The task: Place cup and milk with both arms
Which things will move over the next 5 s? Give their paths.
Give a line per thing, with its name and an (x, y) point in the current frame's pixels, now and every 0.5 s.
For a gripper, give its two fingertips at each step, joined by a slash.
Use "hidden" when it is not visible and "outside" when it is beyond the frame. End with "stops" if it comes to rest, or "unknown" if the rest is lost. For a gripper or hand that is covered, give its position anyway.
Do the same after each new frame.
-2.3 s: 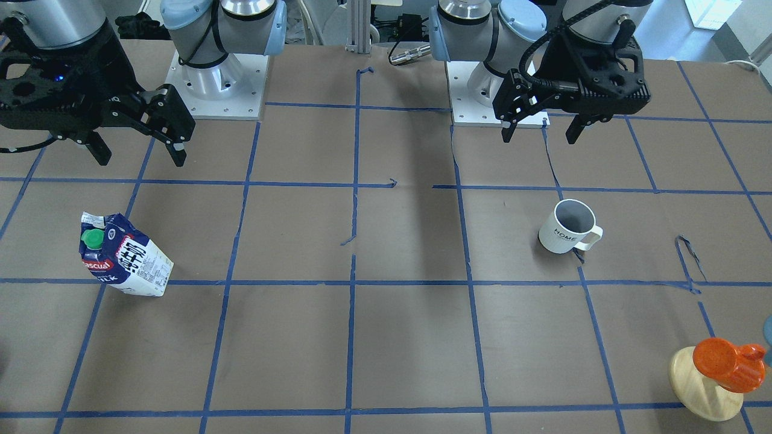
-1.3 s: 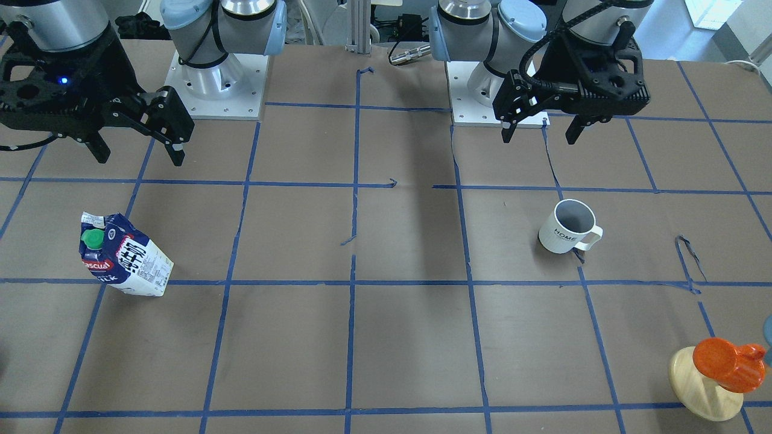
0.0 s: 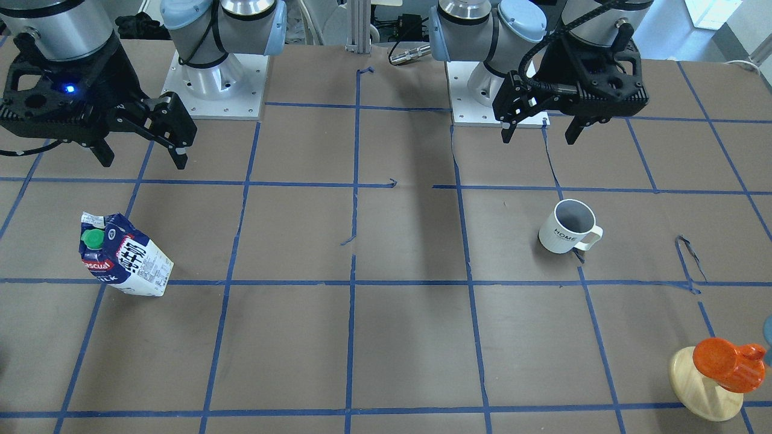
robot's left gripper: (565, 140)/(507, 140) (565, 141)/(506, 140) (564, 141)/(506, 141) (562, 145)/(505, 144) (562, 145)/(505, 145) (567, 146)/(510, 146) (575, 172)/(520, 171) (572, 220)/(525, 220) (572, 216)/(529, 219) (565, 211)/(530, 213) (550, 215)/(547, 215)
robot's right gripper: (181, 164)/(114, 162) (180, 165)/(113, 163) (178, 165)/(111, 163) (175, 167)/(107, 164) (171, 167)/(102, 166) (178, 171)/(111, 170) (153, 189)/(85, 186) (115, 208)/(54, 201) (114, 234)/(59, 228) (120, 239)/(67, 234) (126, 239)/(75, 235)

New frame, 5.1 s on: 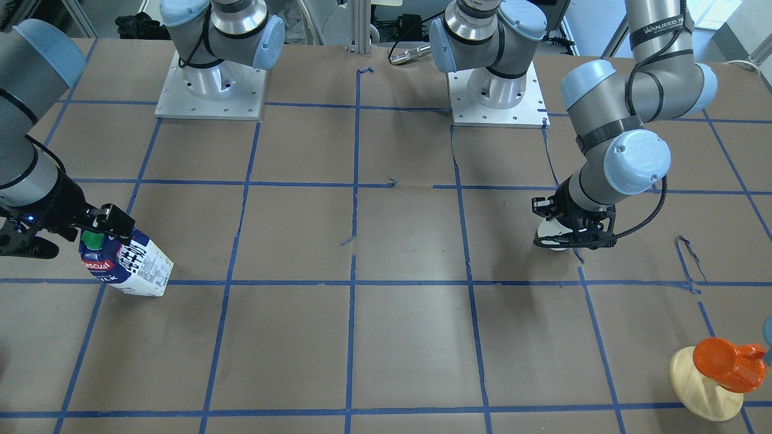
blue and white milk carton: (125, 256) (125, 256) (125, 255) (130, 253) (143, 250) (170, 246) (208, 238) (240, 225) (287, 206) (298, 201) (310, 196)
white mug: (568, 227) (514, 227) (447, 214) (396, 199) (374, 197) (361, 199) (356, 202) stops
robot's left gripper: (550, 216)/(548, 216) (517, 220)/(515, 220) (428, 204)/(426, 204) (364, 185)/(362, 185) (350, 186)/(348, 186) (344, 187)/(342, 187) (354, 186)/(333, 186) (398, 183)/(348, 181) (505, 158)/(448, 160) (560, 153)/(501, 155) (568, 157)/(508, 158)
robot's right gripper: (128, 240)/(77, 235) (127, 240)/(89, 239) (123, 240)/(98, 238) (122, 239)/(103, 238) (129, 233)/(113, 233) (172, 226)/(156, 228) (207, 217)/(191, 219) (241, 202)/(225, 203) (293, 183)/(278, 183) (316, 173)/(301, 174) (316, 172)/(301, 173)

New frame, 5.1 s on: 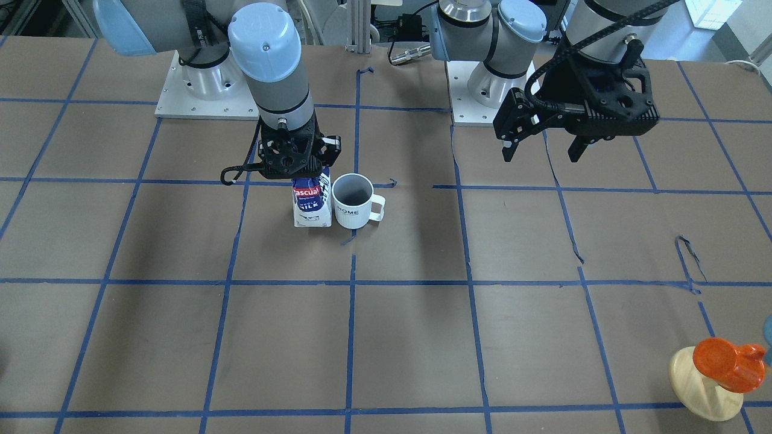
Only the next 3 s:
robot's right gripper: (316, 172)/(301, 173) (324, 171)/(292, 173) (304, 180)/(252, 181) (212, 172)/(149, 171) (220, 155)/(152, 157) stops

